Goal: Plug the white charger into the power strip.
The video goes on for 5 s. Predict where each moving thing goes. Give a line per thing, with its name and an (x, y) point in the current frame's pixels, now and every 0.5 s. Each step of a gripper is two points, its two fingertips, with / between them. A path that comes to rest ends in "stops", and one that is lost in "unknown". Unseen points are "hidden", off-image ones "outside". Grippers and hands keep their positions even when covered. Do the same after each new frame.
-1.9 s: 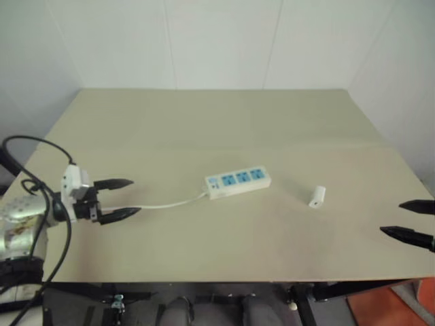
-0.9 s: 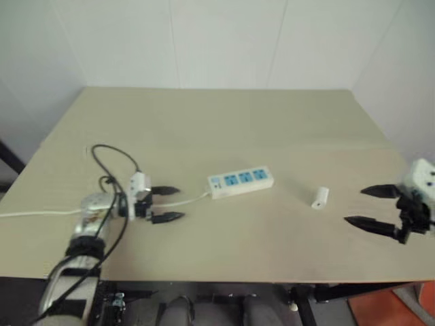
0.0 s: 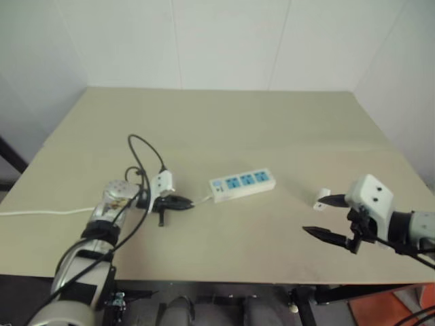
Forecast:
white power strip with blue sockets: (243, 185) (245, 200) (245, 203) (245, 203) (245, 203) (247, 204) (250, 212) (251, 217) stops
left gripper: (193, 201)/(194, 206) (196, 222)/(198, 229) (197, 204)/(206, 228) (212, 198)/(225, 225) (215, 197)/(229, 222) (218, 200)/(230, 221) (219, 204)/(228, 227) (220, 207)/(227, 231) stops
right gripper: (317, 200)/(302, 228) (311, 204)/(296, 231) (311, 202)/(296, 229) (312, 201)/(296, 227) (312, 202)/(296, 227) (311, 203)/(295, 228) (325, 182)/(327, 214) (313, 195)/(335, 211) (307, 204)/(333, 212) (305, 203)/(328, 209) (310, 203)/(322, 204)

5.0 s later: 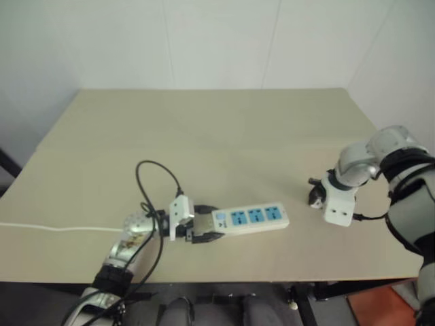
white charger: (317, 197) (308, 190) (287, 149) (258, 185) (249, 194) (240, 204) (239, 206) (240, 207) stops
right gripper: (310, 203)/(322, 204) (300, 192)/(309, 196) (279, 143)/(277, 155) (251, 170)/(248, 181) (242, 182)/(239, 192) (232, 193)/(230, 204) (231, 195)/(229, 206) (233, 197)/(231, 208) (233, 198)/(231, 209) (231, 198)/(229, 210) (232, 198)/(230, 214)

